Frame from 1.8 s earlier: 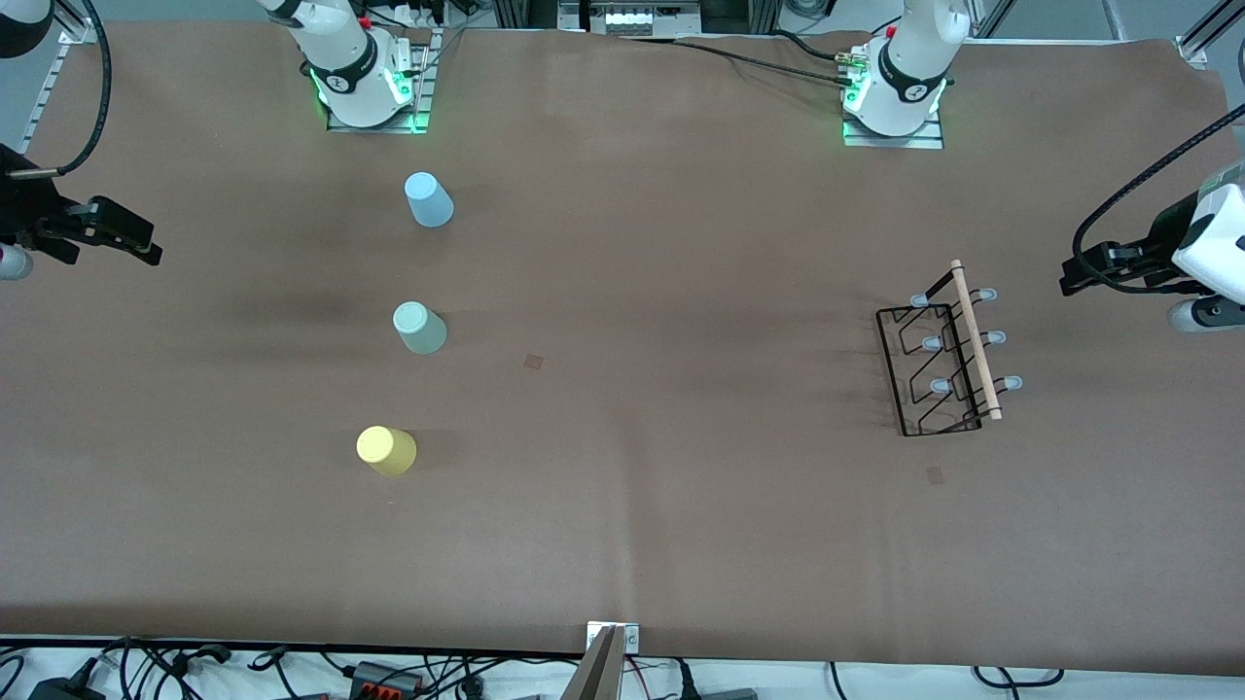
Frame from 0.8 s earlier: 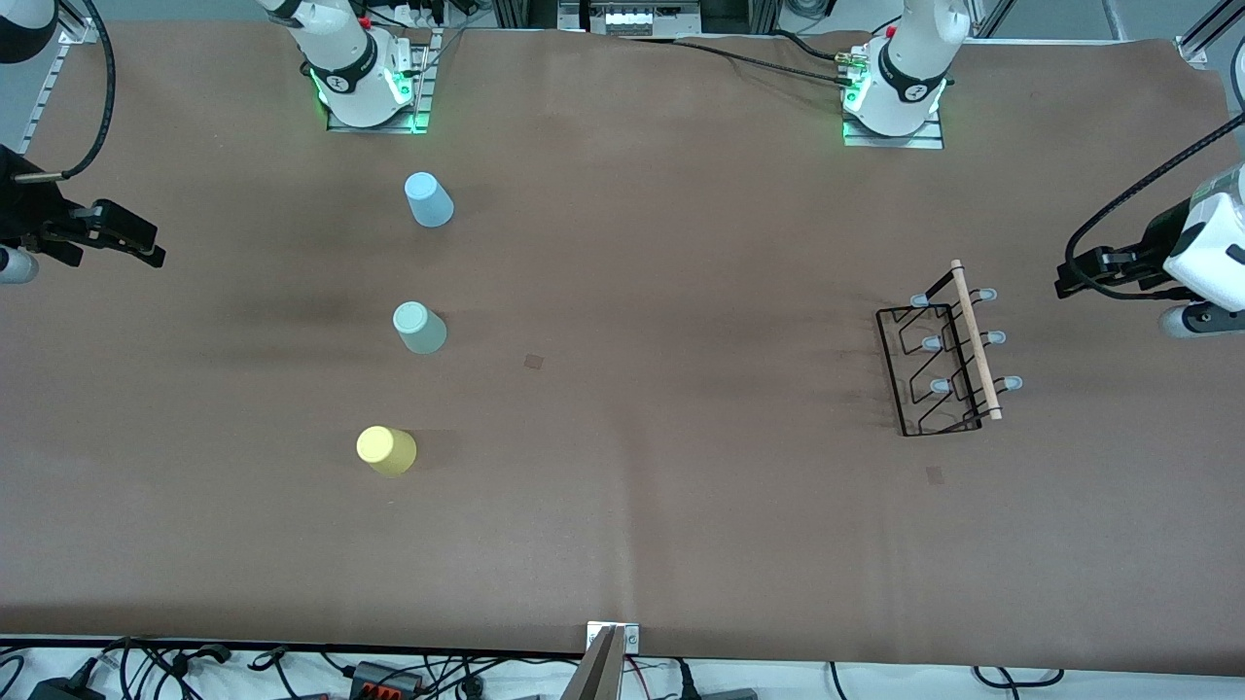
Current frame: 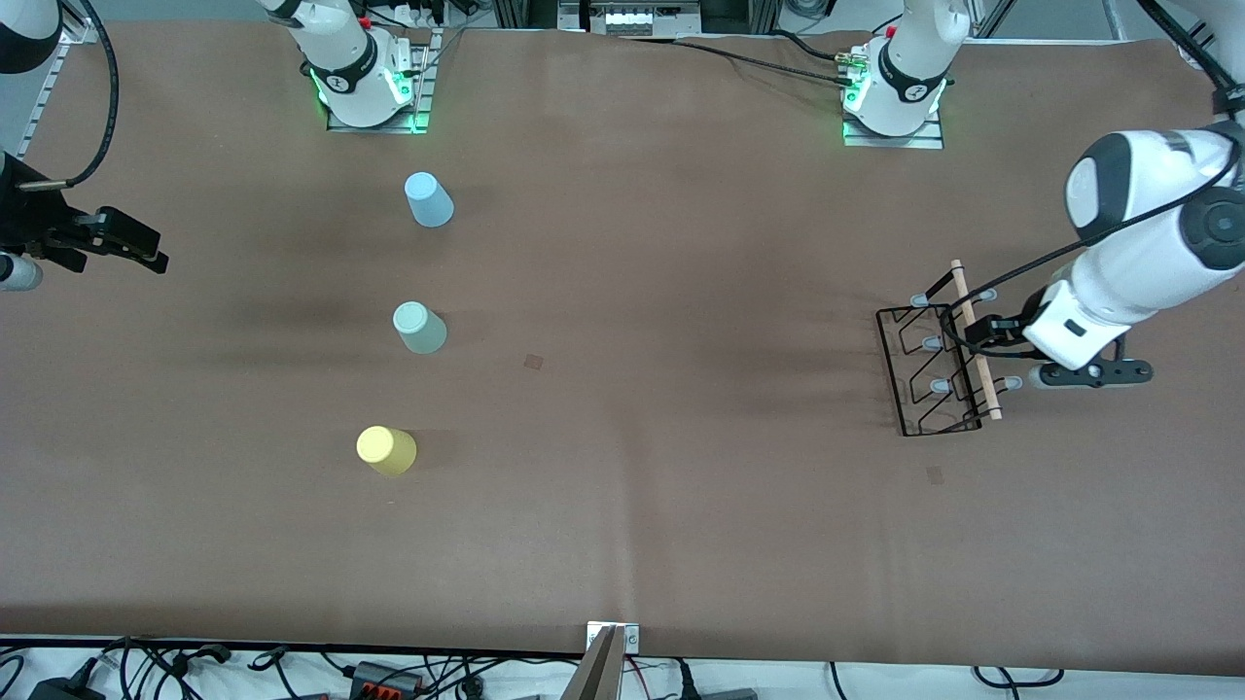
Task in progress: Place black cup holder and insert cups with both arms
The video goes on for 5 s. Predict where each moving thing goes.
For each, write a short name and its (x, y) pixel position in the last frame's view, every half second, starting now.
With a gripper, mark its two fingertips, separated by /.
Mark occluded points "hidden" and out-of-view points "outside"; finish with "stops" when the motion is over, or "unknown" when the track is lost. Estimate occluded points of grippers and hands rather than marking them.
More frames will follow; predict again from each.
black wire cup holder with wooden handle: (945, 356) (945, 356) (943, 356) (924, 350) (827, 336) (706, 322) (638, 320) (614, 326) stops
robot's left gripper: (972, 348)/(1033, 346) (957, 335)/(995, 334) (955, 332)/(976, 332) (951, 333)/(961, 333) (849, 302)/(860, 302) (698, 282)/(708, 282) (628, 290)/(639, 291) (610, 300)/(619, 300) (602, 292)/(611, 292) (600, 295)/(618, 294) (630, 313)/(677, 306)
robot's right gripper: (86, 266)/(161, 267) (84, 267)/(159, 268) (84, 268)/(159, 269) (100, 273)/(174, 273) (237, 293)/(303, 297) (325, 321)/(383, 322) (361, 327)/(416, 328) (376, 322)/(429, 322) (388, 325)/(440, 324) stops

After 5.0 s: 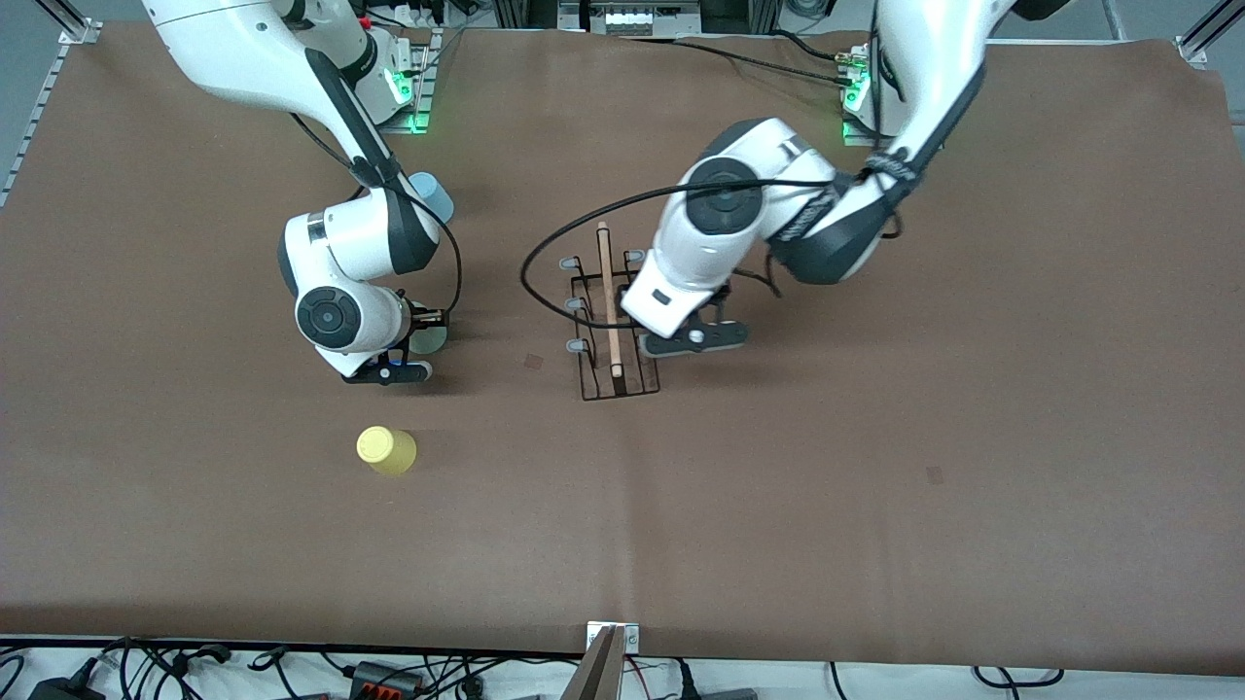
pale green cup: (418, 327) (417, 325) (467, 306) (537, 285) (567, 279) stops
robot's left gripper: (636, 314)/(687, 308) (762, 326)/(827, 320) (890, 327)/(959, 320) (1052, 296)/(1128, 284) (1033, 278)/(1107, 267) (1028, 274)/(1100, 266) stops
robot's right gripper: (391, 320)/(433, 319) (379, 319)/(418, 319) (433, 291)/(474, 288) (521, 264)/(562, 264) (535, 258)/(575, 258) (545, 256)/(584, 256) (544, 260)/(582, 261) (526, 270)/(583, 271) (369, 322)/(431, 340) (311, 419)/(365, 438) (338, 440)/(393, 452)

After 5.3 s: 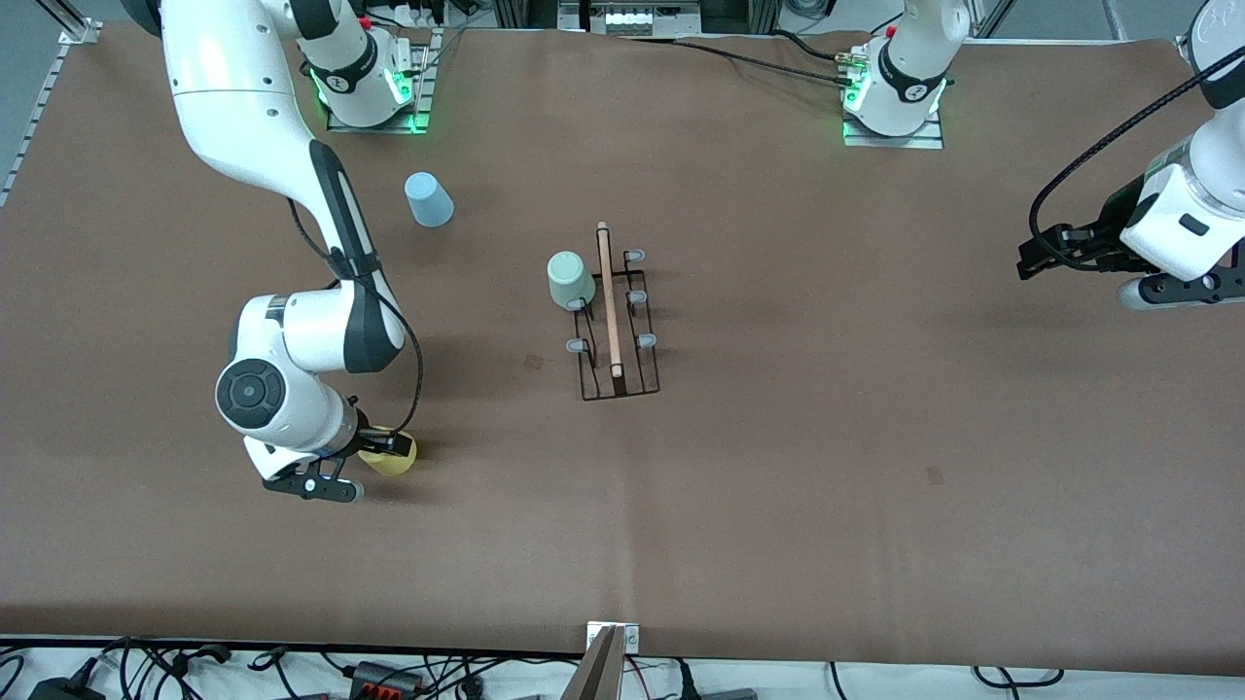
yellow cup: (387, 449) (389, 448) (401, 440) (532, 360) (563, 352) (570, 355) stops
robot's right gripper: (343, 440)/(396, 450) (356, 448)/(397, 454) (373, 437)/(411, 441) (498, 355)/(540, 355) (535, 338)/(576, 339) (546, 343)/(586, 346) (552, 357)/(592, 359) (508, 361)/(568, 367) (380, 362)/(449, 369) (256, 381)/(329, 389) (83, 358)/(153, 364)

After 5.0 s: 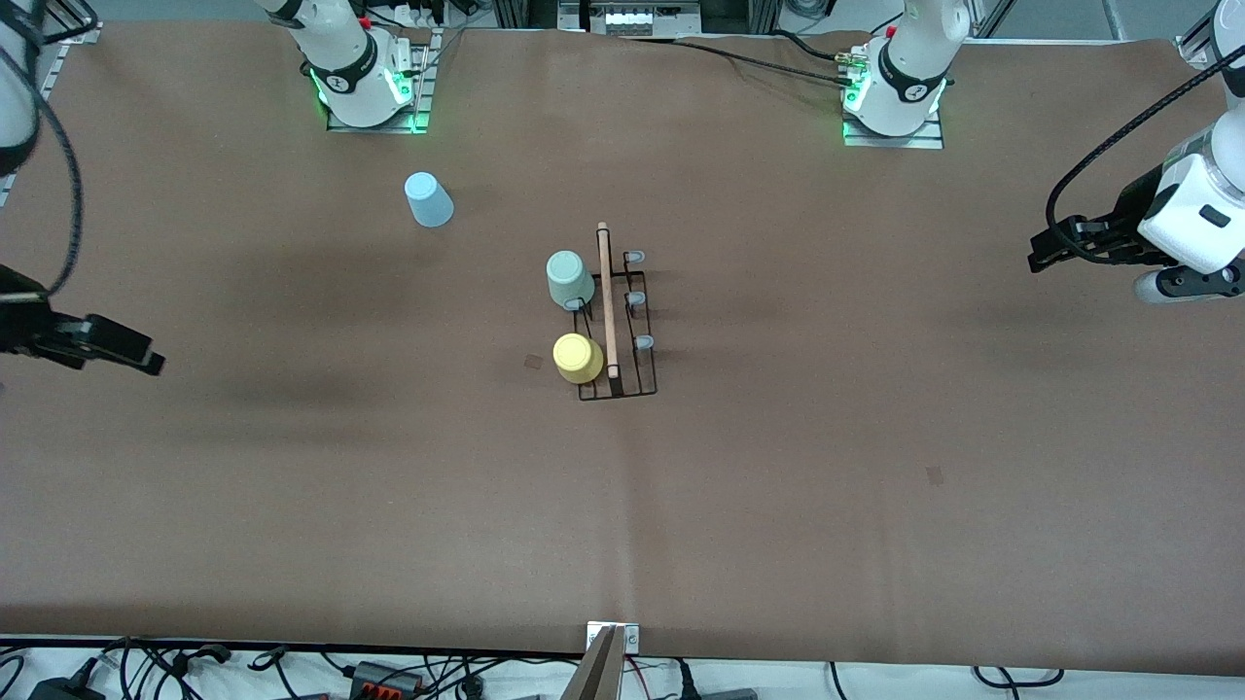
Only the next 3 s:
robot's right gripper: (90, 362)/(160, 367) (83, 322)/(158, 324) (92, 275)/(166, 277) (101, 271)/(175, 272) stops

